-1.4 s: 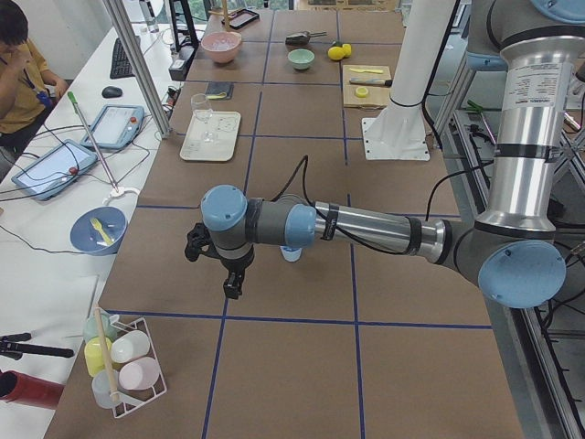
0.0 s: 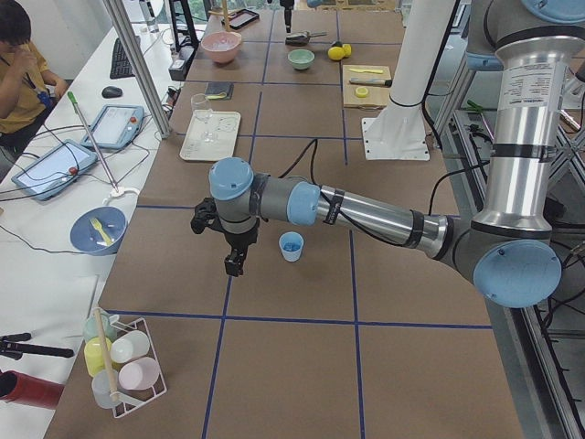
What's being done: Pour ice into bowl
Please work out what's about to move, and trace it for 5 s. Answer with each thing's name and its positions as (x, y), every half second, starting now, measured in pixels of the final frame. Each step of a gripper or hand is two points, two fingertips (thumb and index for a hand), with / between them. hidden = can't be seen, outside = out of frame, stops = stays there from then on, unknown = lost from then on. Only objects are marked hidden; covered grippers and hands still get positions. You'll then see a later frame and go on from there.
green bowl: (301, 59) (301, 59) (301, 59) (298, 63) (293, 69) (292, 88) (295, 124) (297, 145) stops
hand on the left: (19, 51)/(27, 48) (22, 50)/(29, 48) (24, 49)/(32, 48) (23, 48)/(31, 46) (21, 48)/(28, 45) (27, 62)/(33, 60) (42, 95)/(47, 98) (50, 114)/(55, 119) stops
robot's left gripper: (240, 273)/(252, 244) (239, 268)/(253, 240) (239, 267)/(252, 239) (234, 264)/(250, 236) (234, 259)/(250, 232) (235, 257)/(252, 231) (233, 243)/(254, 221) (231, 231)/(249, 210) (249, 244)/(260, 221) (274, 258)/(283, 233) (291, 259)/(296, 235)
robot's right gripper: (290, 35)/(290, 30) (297, 53)/(298, 47) (303, 60)/(303, 55) (302, 56)/(302, 56) (295, 64)/(295, 64) (298, 101)/(299, 101) (300, 130)/(300, 130) (303, 141)/(305, 139) (282, 101)/(292, 99) (279, 83)/(290, 81) (278, 82)/(289, 81)

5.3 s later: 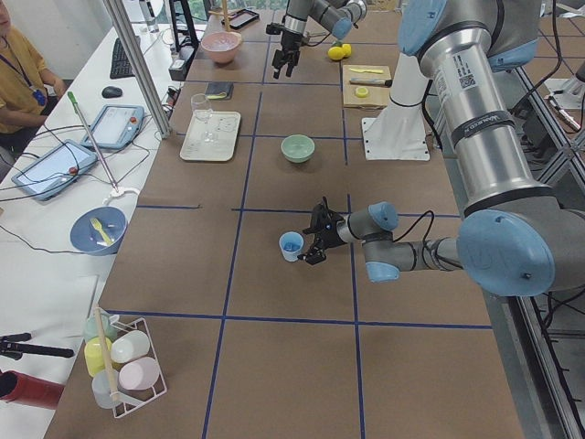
light blue cup: (292, 247) (292, 247) (292, 247) (291, 247) (290, 246) (288, 243) (287, 238) (289, 210) (292, 180) (294, 168) (297, 156)
hand on the left: (49, 115)/(54, 119) (49, 115)/(54, 119) (49, 115)/(54, 119) (49, 115)/(54, 119) (49, 115)/(54, 119) (49, 115)/(54, 119) (49, 114)/(54, 118) (32, 80)/(38, 81) (14, 47)/(21, 44) (11, 48)/(18, 45) (9, 50)/(15, 46)
robot's left gripper: (298, 257)/(303, 234) (302, 259)/(306, 236) (299, 259)/(303, 237) (293, 260)/(296, 238) (286, 258)/(288, 236) (280, 259)/(281, 237) (278, 253)/(279, 238) (280, 213)/(286, 201) (281, 165)/(290, 160) (289, 148)/(298, 147) (290, 147)/(298, 152)
robot's right gripper: (277, 82)/(288, 80) (277, 81)/(288, 79) (281, 75)/(292, 73) (282, 72)/(293, 71) (283, 69)/(294, 69) (284, 69)/(294, 69) (284, 69)/(294, 69) (285, 67)/(295, 67) (282, 63)/(293, 63) (281, 60)/(292, 60) (278, 63)/(288, 60)

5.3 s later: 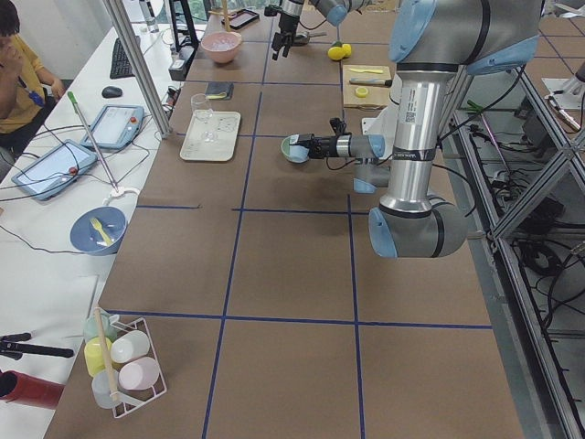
light blue cup: (298, 149) (298, 148) (297, 145) (297, 141) (296, 145) (297, 156) (297, 166) (289, 193) (280, 220) (278, 234) (279, 242)
hand on the left: (7, 50)/(14, 47) (11, 47)/(18, 42) (12, 46)/(20, 41) (11, 47)/(19, 43) (21, 58)/(28, 56) (39, 76)/(46, 76) (57, 94)/(63, 97) (56, 96)/(63, 98) (56, 97)/(62, 99) (57, 96)/(63, 98) (58, 94)/(65, 95)
hand on the right: (53, 93)/(58, 100) (53, 93)/(58, 100) (53, 93)/(58, 100) (53, 93)/(58, 100) (54, 93)/(58, 99) (55, 92)/(60, 97) (56, 91)/(61, 95) (57, 90)/(63, 94) (58, 90)/(65, 93) stops
robot's left gripper: (289, 142)/(295, 152) (290, 141)/(294, 155) (290, 134)/(292, 151) (290, 131)/(291, 147) (288, 132)/(291, 144) (287, 144)/(293, 150) (286, 171)/(293, 169) (276, 203)/(282, 198) (270, 232)/(273, 221) (270, 247)/(269, 231) (268, 257)/(267, 241)

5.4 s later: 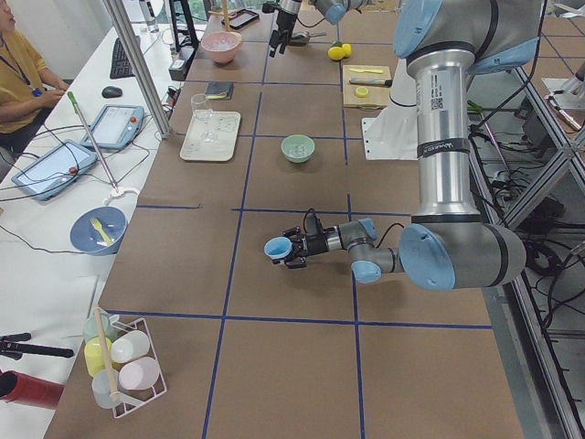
robot's left gripper: (272, 261)/(271, 245) (274, 261)/(273, 245) (276, 263)/(275, 243) (285, 269)/(284, 248) (295, 265)/(297, 243) (313, 267)/(321, 246) (319, 275)/(333, 256) (303, 280)/(319, 260) (266, 268)/(282, 245) (246, 254)/(262, 231) (244, 253)/(260, 230)
robot's right gripper: (273, 60)/(281, 57) (273, 59)/(282, 56) (273, 59)/(282, 56) (273, 58)/(282, 56) (274, 58)/(282, 56) (274, 58)/(283, 56) (282, 67)/(290, 65) (294, 91)/(302, 88) (296, 123)/(304, 118) (298, 139)/(306, 132) (301, 146)/(306, 141)

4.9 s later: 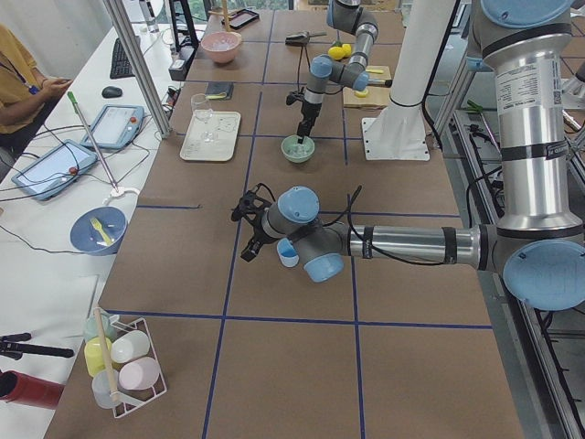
green bowl: (298, 148) (294, 127) (289, 106) (287, 84) (296, 59) (299, 62) stops
hand on the left: (62, 82)/(71, 81) (55, 96)/(63, 97) (48, 111)/(54, 113) (43, 121)/(47, 126) (47, 113)/(51, 118) (50, 108)/(54, 113) (52, 105)/(56, 110) stops
hand on the right: (59, 80)/(69, 80) (58, 86)/(65, 88) (56, 92)/(61, 96) (56, 95)/(58, 101) (69, 81)/(70, 88) (70, 78)/(72, 83) stops
robot's left gripper: (244, 253)/(260, 230) (245, 255)/(260, 231) (240, 259)/(254, 235) (223, 252)/(236, 229) (229, 247)/(243, 223) (234, 247)/(248, 222) (233, 245)/(248, 220) (234, 247)/(249, 222) (237, 266)/(252, 240) (231, 300)/(247, 271) (247, 306)/(257, 274)
robot's right gripper: (300, 145)/(307, 138) (303, 145)/(304, 144) (294, 120)/(294, 119) (288, 79)/(288, 79) (297, 59)/(297, 59) (300, 61)/(300, 60) (301, 62)/(301, 61) (297, 54)/(298, 51) (289, 38)/(291, 34) (289, 20)/(289, 14) (292, 11)/(291, 5)

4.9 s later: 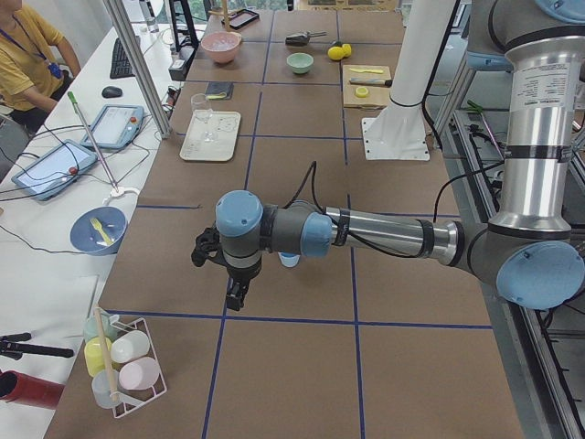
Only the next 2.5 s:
robot's left gripper: (243, 305)/(255, 273) (249, 306)/(259, 274) (243, 303)/(255, 272) (240, 301)/(253, 270) (245, 307)/(257, 275) (256, 315)/(263, 282)

